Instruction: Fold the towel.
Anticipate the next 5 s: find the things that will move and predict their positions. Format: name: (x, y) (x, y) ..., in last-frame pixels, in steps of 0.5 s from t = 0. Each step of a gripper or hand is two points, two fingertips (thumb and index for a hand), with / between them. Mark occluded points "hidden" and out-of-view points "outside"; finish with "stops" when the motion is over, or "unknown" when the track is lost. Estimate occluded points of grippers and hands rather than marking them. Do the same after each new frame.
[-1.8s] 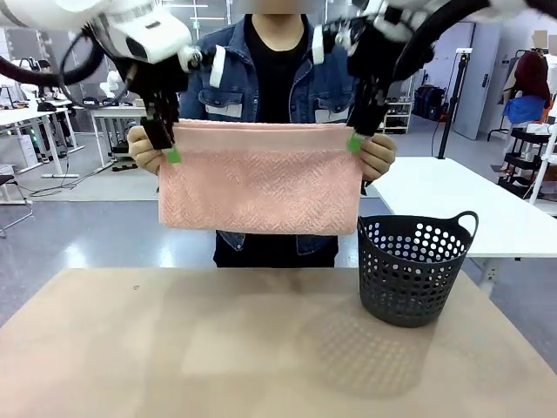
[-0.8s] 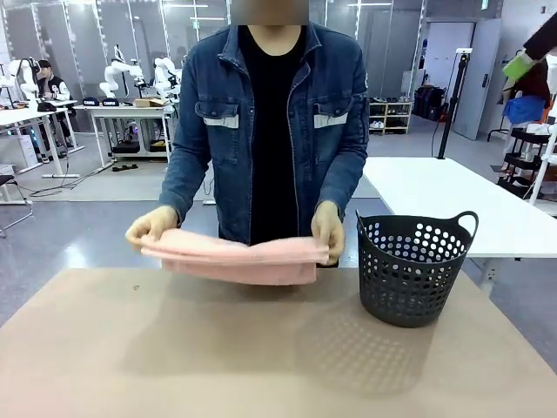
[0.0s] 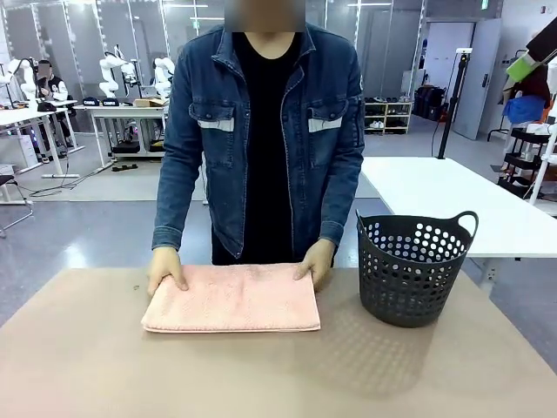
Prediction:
pink towel: (233, 298) (260, 295) (273, 293) (272, 308) (265, 339) (262, 351) stops
black perforated basket: (412, 267) (412, 267) (412, 267) (412, 267) (412, 267) (412, 267) (412, 267) (412, 267) (406, 211) (413, 167) (428, 159)
hand on the left: (185, 288)/(151, 293) (260, 264)/(244, 278) (284, 256)/(281, 272) (256, 244)/(254, 254) (218, 233)/(214, 238) (201, 255)/(197, 263) (200, 268)/(193, 276) (218, 269)/(211, 276) (263, 262)/(256, 267) (314, 254)/(314, 257) (336, 251)/(344, 252)
hand on the right: (296, 278)/(312, 286) (301, 282)/(312, 289) (298, 273)/(311, 286) (291, 281)/(310, 296) (289, 307)/(308, 321) (312, 286)/(321, 300) (355, 237)/(357, 240) (376, 220)/(386, 218) (373, 176)/(380, 176) (379, 144)/(383, 150) (395, 146)/(398, 156)
robot's left gripper: outside outside outside outside outside outside outside (36, 152)/(8, 139) (121, 237)/(95, 230) (173, 287)/(146, 288) (183, 302)/(156, 307)

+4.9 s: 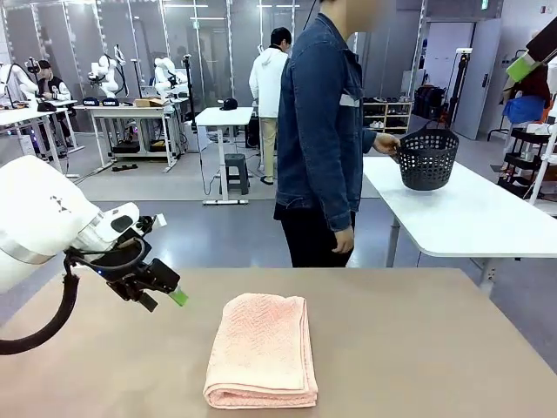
pink towel: (262, 351) (262, 351) (262, 351) (262, 351) (262, 351) (262, 351) (263, 351) (263, 351) (262, 350) (247, 346) (190, 336)
hand on the left: (335, 251)/(343, 253) (338, 250)/(346, 252) (341, 248)/(350, 251) (348, 250)/(356, 252) (354, 253)/(363, 253) (358, 249)/(366, 249) (359, 241)/(366, 241) (356, 233)/(363, 233) (351, 228)/(359, 227) (355, 231)/(363, 231) (357, 236)/(365, 236)
hand on the right: (396, 144)/(398, 154) (392, 155)/(398, 163) (389, 166)/(399, 172) outside outside outside outside outside outside outside outside
robot's left gripper: (183, 303)/(156, 307) (180, 300)/(153, 305) (190, 304)/(166, 309) (208, 318)/(183, 328) (231, 336)/(206, 349) (246, 344)/(240, 349) (244, 348)/(243, 348) (243, 345)/(239, 348) (243, 345)/(239, 347) (241, 344)/(237, 347) (175, 324)/(172, 327)

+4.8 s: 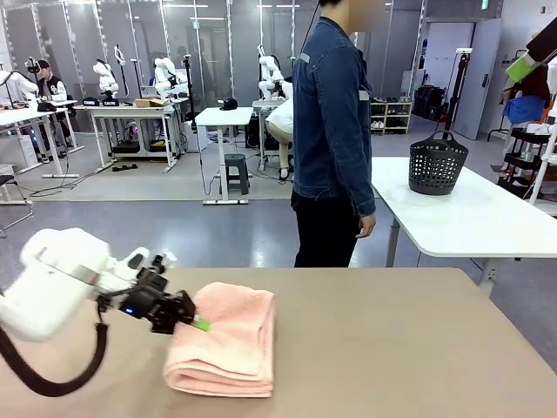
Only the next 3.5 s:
pink towel: (224, 340) (140, 332) (84, 324) (71, 328) stops
robot's left gripper: (207, 331)/(204, 334) (127, 320)/(123, 323) (72, 315)/(68, 318) (55, 319)/(45, 324) (52, 312)/(36, 319) (43, 302)/(18, 305) stops

